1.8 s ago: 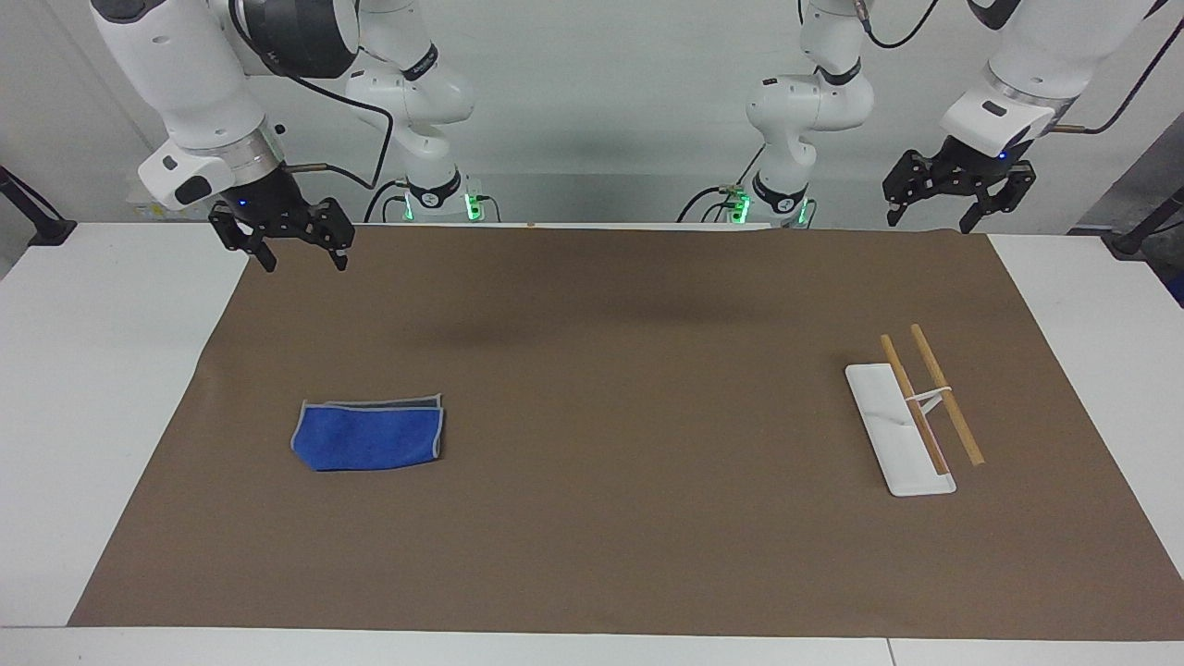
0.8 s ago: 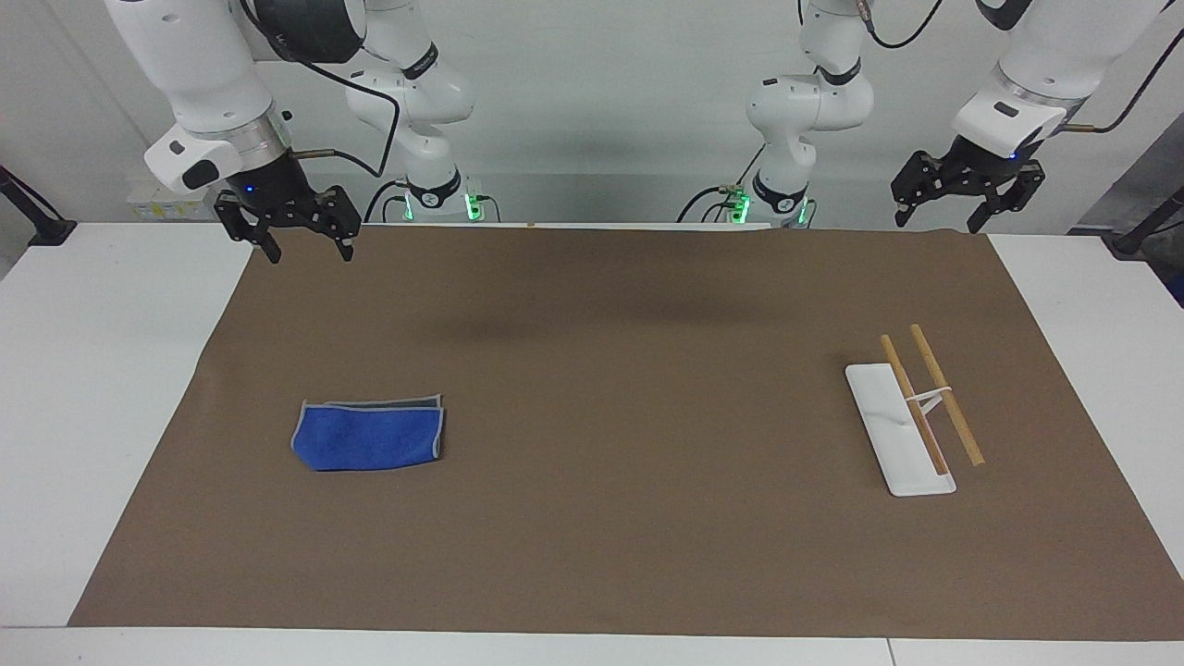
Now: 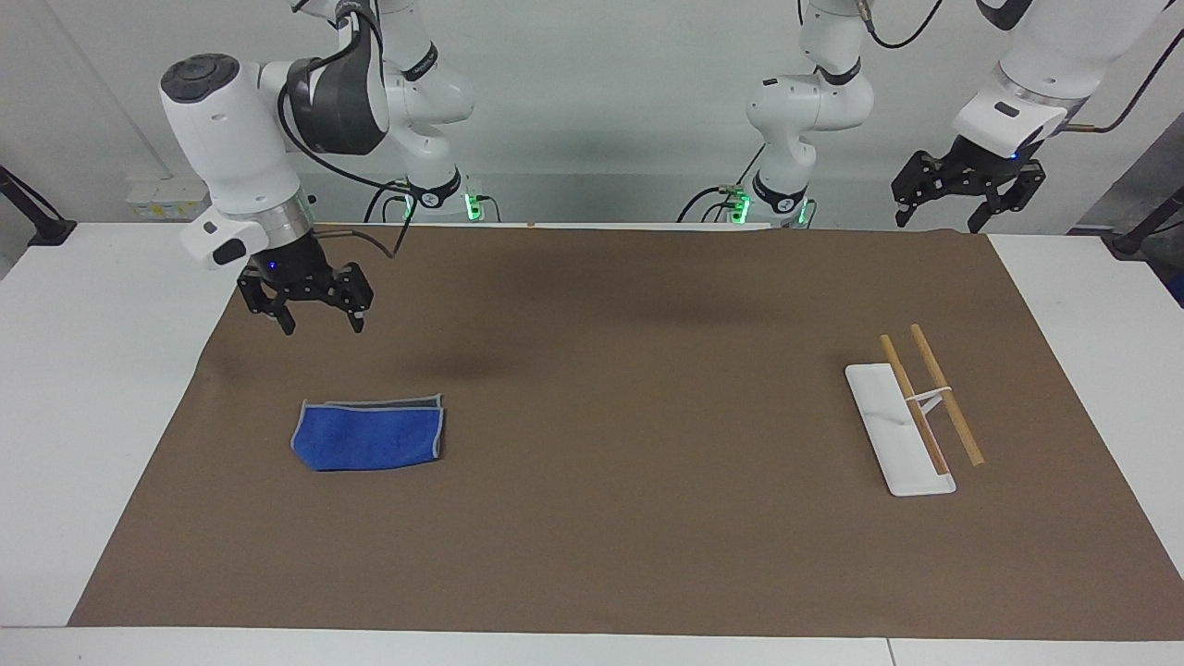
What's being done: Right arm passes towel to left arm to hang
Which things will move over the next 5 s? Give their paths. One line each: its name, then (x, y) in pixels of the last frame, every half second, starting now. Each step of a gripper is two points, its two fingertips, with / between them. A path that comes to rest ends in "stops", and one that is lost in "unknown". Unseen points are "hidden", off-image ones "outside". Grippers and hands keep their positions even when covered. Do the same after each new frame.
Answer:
robot's right gripper: (294, 332)/(357, 330) (278, 396)/(340, 394) (257, 426)/(316, 426) (268, 439)/(324, 440) (272, 447)/(327, 448) (275, 457)/(329, 458) (275, 457)/(329, 458) (280, 458)/(333, 459) (285, 457)/(337, 460) (301, 463)/(327, 464) (313, 462)/(317, 463)

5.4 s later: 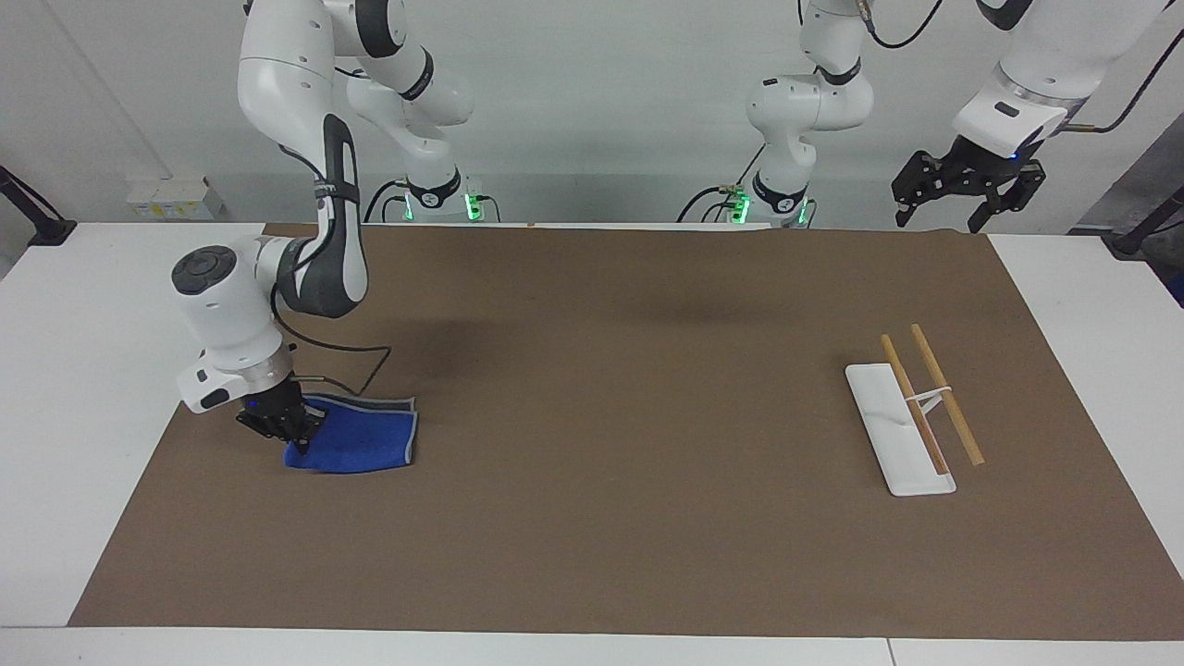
blue towel: (352, 435) (314, 400) (314, 362) (340, 328) (402, 309) (458, 293) (512, 277) (559, 257) (593, 243) (613, 246) (628, 246)
robot's left gripper: (905, 222)/(973, 226) (905, 222)/(973, 226) (905, 222)/(973, 226) (905, 222)/(973, 226) (903, 222)/(971, 226) (904, 222)/(971, 226) (867, 220)/(924, 224) (808, 215)/(842, 205) (757, 224)/(765, 191) (714, 233)/(702, 188) (689, 236)/(675, 190)
robot's right gripper: (301, 454)/(305, 455) (280, 423)/(284, 423) (277, 372)/(282, 372) (319, 331)/(324, 331) (377, 310)/(382, 310) (429, 289)/(433, 289) (486, 272)/(490, 273) (534, 258)/(537, 259) (562, 244)/(565, 247) (578, 246)/(580, 248) (598, 245)/(600, 247)

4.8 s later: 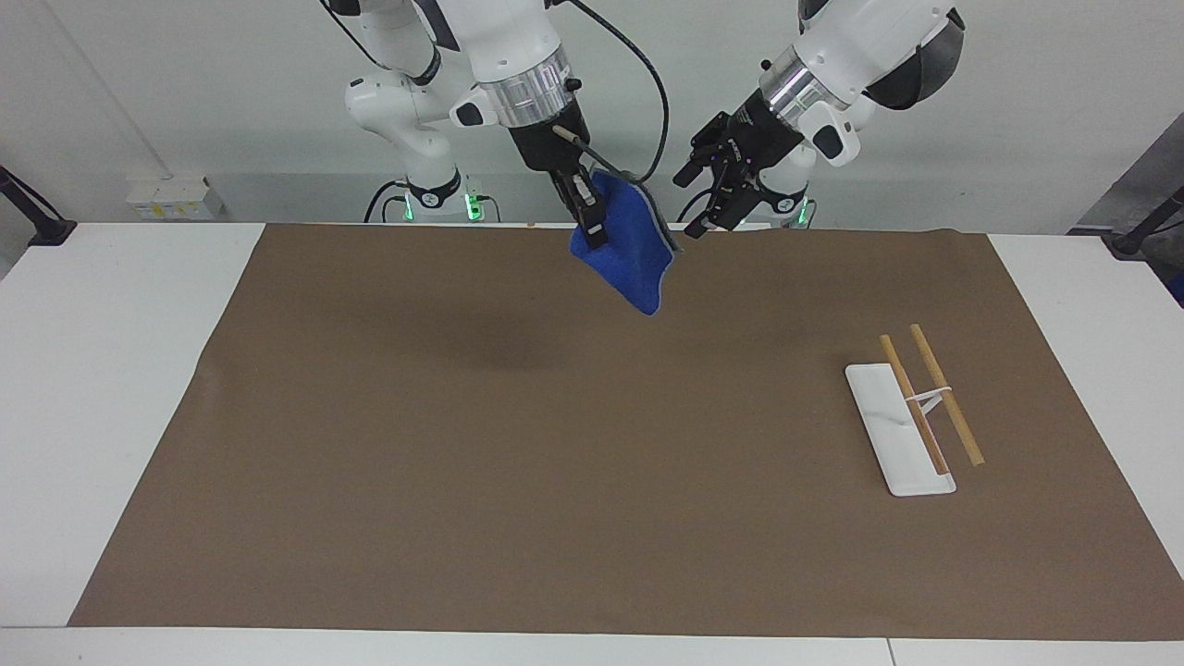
blue towel: (625, 246) (632, 246) (636, 246) (638, 246) (641, 249) (641, 249) (640, 247) (643, 248) (670, 276) (712, 298) (766, 318)
robot's left gripper: (694, 234)/(681, 187) (678, 239)/(661, 194) (667, 246)/(646, 204) (678, 258)/(651, 217) (663, 264)/(643, 238) (651, 254)/(650, 253) (651, 254)/(651, 253) (653, 255)/(652, 254) (670, 266)/(670, 265) (711, 290)/(710, 289) (770, 318)/(769, 317)
robot's right gripper: (596, 244)/(597, 246) (603, 243)/(605, 246) (608, 243)/(610, 245) (609, 244)/(611, 246) (610, 244)/(611, 246) (610, 244)/(611, 246) (609, 244)/(610, 247) (600, 233)/(616, 255) (573, 239)/(606, 262) (510, 276)/(555, 287) (441, 311)/(494, 316)

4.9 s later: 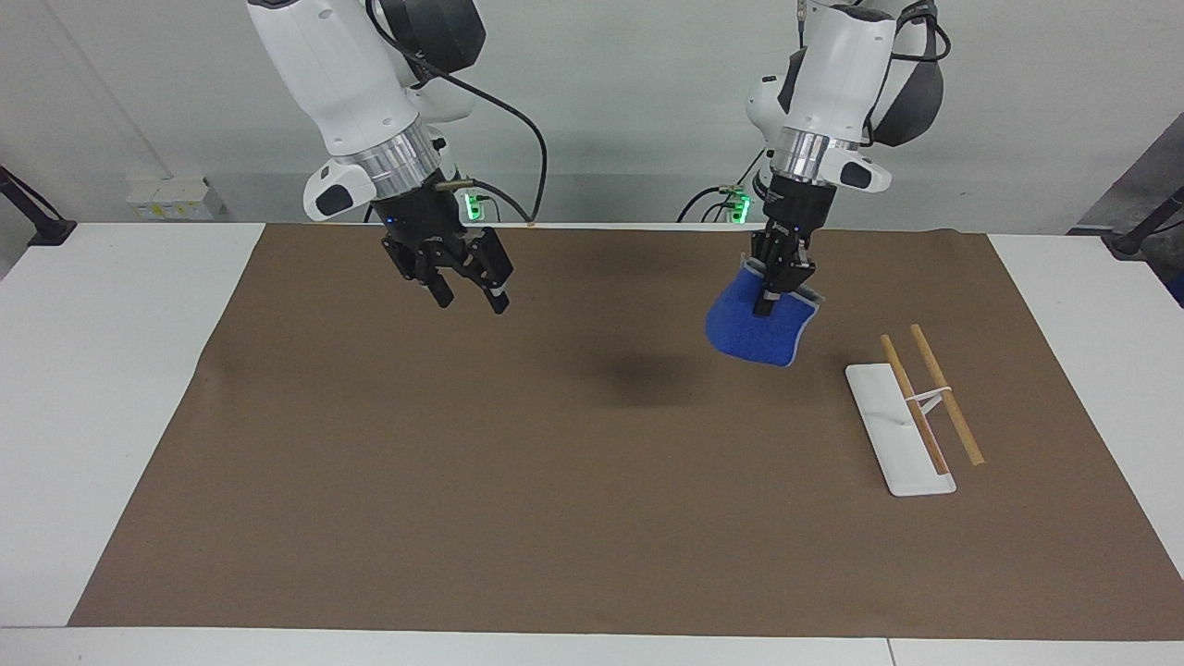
blue towel: (760, 316) (800, 327) (836, 338) (886, 357) (915, 379) (932, 383) (931, 391) (928, 398) (927, 402) stops
robot's left gripper: (761, 315)/(761, 314) (804, 326)/(803, 325) (849, 337)/(849, 337) (906, 353)/(905, 352) (944, 379)/(943, 379) (967, 379)/(966, 379) (957, 393)/(956, 393) (961, 395)/(960, 395) (958, 401)/(957, 400) (962, 403)/(952, 399) (983, 404)/(950, 390)
robot's right gripper: (452, 306)/(503, 311) (380, 329)/(441, 326) (341, 330)/(404, 326) (315, 301)/(379, 296) (270, 279)/(333, 276) (230, 270)/(293, 269) (243, 276)/(307, 273) (243, 282)/(313, 279) (246, 284)/(315, 280) (258, 287)/(316, 284) (273, 290)/(306, 288)

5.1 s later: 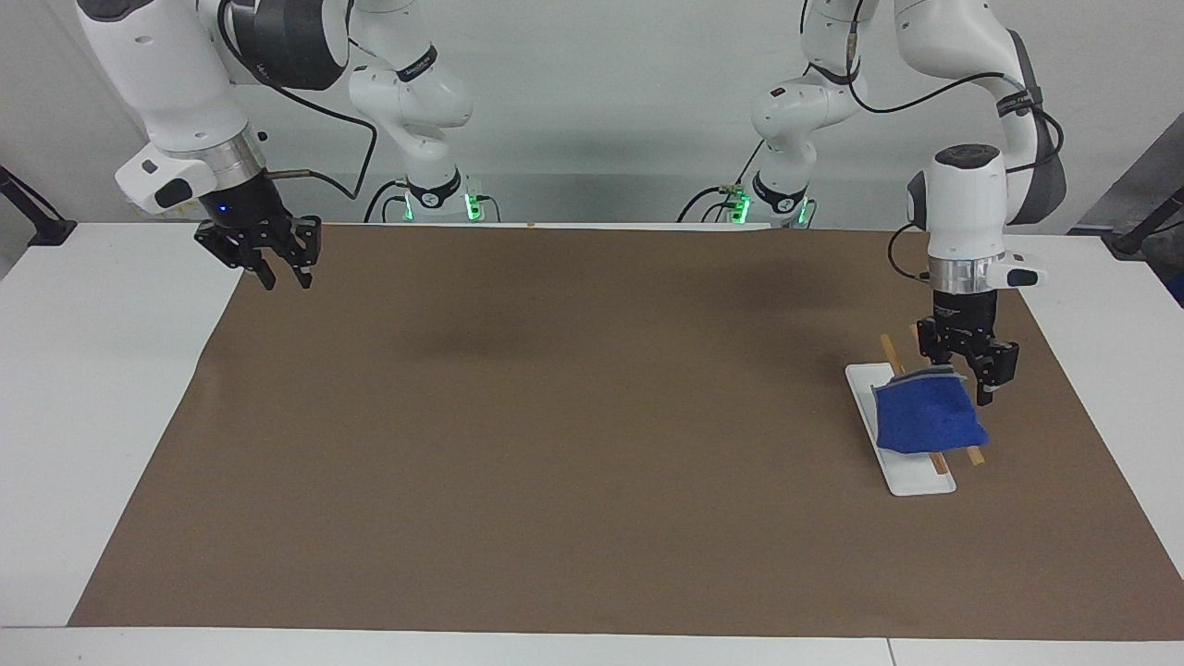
robot's left gripper: (988, 403)/(950, 387) (995, 398)/(944, 374) (978, 380)/(926, 353) (954, 369)/(913, 335) (924, 358)/(910, 319) (895, 337)/(908, 301) (866, 326)/(901, 299) (844, 296)/(902, 283) (892, 258)/(958, 256) (899, 238)/(965, 239) (903, 230)/(970, 232)

